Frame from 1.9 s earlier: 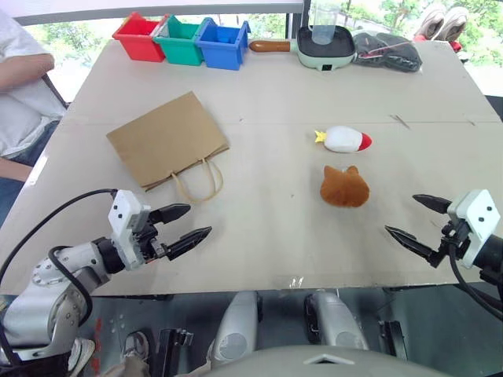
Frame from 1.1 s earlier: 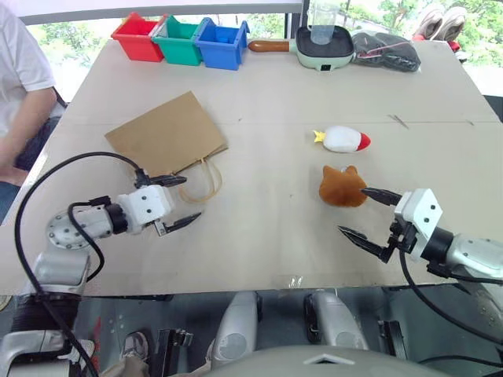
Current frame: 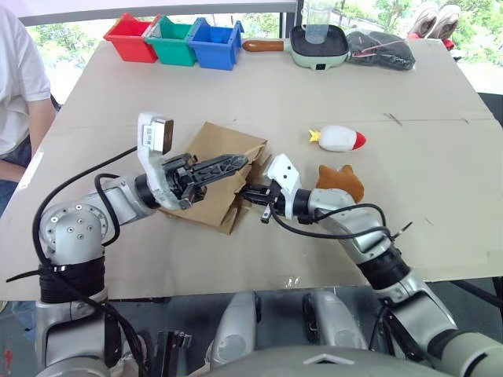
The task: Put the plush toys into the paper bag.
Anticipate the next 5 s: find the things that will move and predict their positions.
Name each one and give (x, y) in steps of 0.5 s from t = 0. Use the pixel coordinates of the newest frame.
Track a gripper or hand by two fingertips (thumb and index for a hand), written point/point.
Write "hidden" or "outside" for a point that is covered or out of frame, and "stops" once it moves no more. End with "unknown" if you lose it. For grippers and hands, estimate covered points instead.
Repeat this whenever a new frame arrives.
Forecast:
brown paper bag: (214, 177) (213, 169) (220, 151) (220, 142) (221, 143) (222, 144) (233, 156) (238, 159) (238, 157) (233, 155) (224, 162)
brown animal plush toy: (340, 185) (339, 185) (341, 185) (332, 183) (296, 173) (260, 163) (253, 169) (251, 170) (250, 168) (249, 167) (242, 175)
white and red rocket plush toy: (338, 138) (337, 138) (341, 138) (339, 138) (338, 138) (336, 138) (336, 137) (336, 137) (333, 129) (284, 147) (257, 157)
left gripper: (247, 158)/(248, 160) (204, 90)/(206, 93) (173, 62)/(176, 64) (217, 84)/(219, 87) (238, 88)/(240, 91) (259, 93)/(261, 96) (250, 102)/(252, 105) (236, 100)/(238, 102) (231, 93)/(233, 96) (244, 87)/(245, 90) (250, 94)/(252, 97)
right gripper: (239, 189)/(237, 193) (223, 185)/(222, 189) (247, 158)/(240, 169) (289, 127)/(264, 156) (270, 139)/(255, 160) (251, 151)/(245, 164) (251, 160)/(242, 184) (314, 133)/(304, 150) (331, 126)/(326, 137) (283, 145)/(280, 154) (255, 151)/(249, 166)
human hand: outside outside (38, 132)/(41, 144) outside outside outside outside (43, 100)/(49, 111) (44, 102)/(51, 110) (40, 102)/(47, 108) (23, 96)/(33, 104)

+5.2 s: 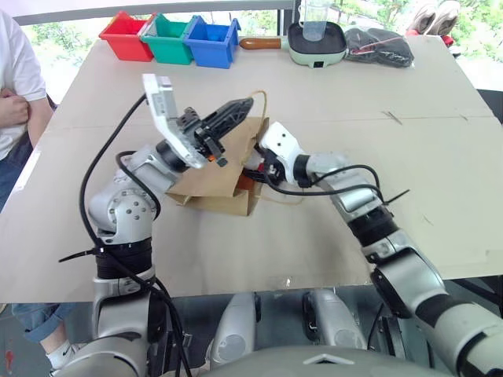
brown paper bag: (220, 166) (223, 156) (224, 162) (219, 163) (217, 163) (226, 165) (245, 168) (275, 169) (271, 168) (267, 164) (282, 153)
brown animal plush toy: (239, 179) (239, 169) (242, 171) (236, 175) (233, 176) (239, 176) (257, 175) (287, 181) (282, 178) (274, 171) (284, 160)
white and red rocket plush toy: (248, 159) (244, 143) (240, 146) (236, 148) (234, 147) (243, 145) (262, 144) (297, 150) (292, 148) (283, 144) (294, 137)
left gripper: (251, 98)/(254, 101) (194, 64)/(198, 68) (186, 66)/(189, 69) (171, 74)/(175, 77) (161, 77)/(166, 81) (170, 85)/(175, 89) (199, 95)/(204, 98) (185, 124)/(203, 135) (204, 164)/(230, 182) (236, 194)/(266, 216) (255, 177)/(274, 187)
right gripper: (246, 152)/(239, 170) (310, 170)/(297, 180) (283, 154)/(281, 156) (289, 173)/(287, 174) (285, 174)/(282, 176) (277, 152)/(273, 156) (284, 140)/(276, 151) (306, 138)/(294, 165) (288, 136)/(279, 167) (266, 133)/(258, 166) (265, 126)/(254, 158)
human hand: (16, 94)/(27, 102) (21, 97)/(31, 105) (22, 98)/(32, 106) (21, 100)/(32, 109) (17, 103)/(28, 112) outside (14, 102)/(25, 110) (15, 101)/(27, 109) (19, 99)/(30, 108) (24, 97)/(35, 105) (26, 96)/(37, 105)

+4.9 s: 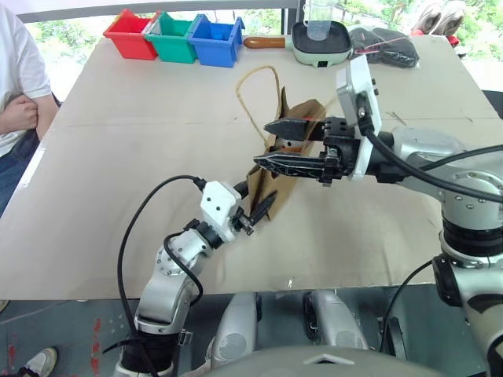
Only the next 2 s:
brown paper bag: (283, 156) (279, 137) (276, 130) (262, 136) (260, 137)
white and red rocket plush toy: (294, 137) hidden (299, 122) (286, 130) (284, 132)
left gripper: (256, 180)/(277, 191) (245, 156)/(255, 160) (235, 145)/(243, 147) (218, 147)/(230, 159) (171, 175)/(192, 192)
right gripper: (263, 127)/(253, 159) (278, 115)/(261, 154) (362, 143)/(333, 171) (359, 162)/(332, 197) (371, 171)/(348, 207)

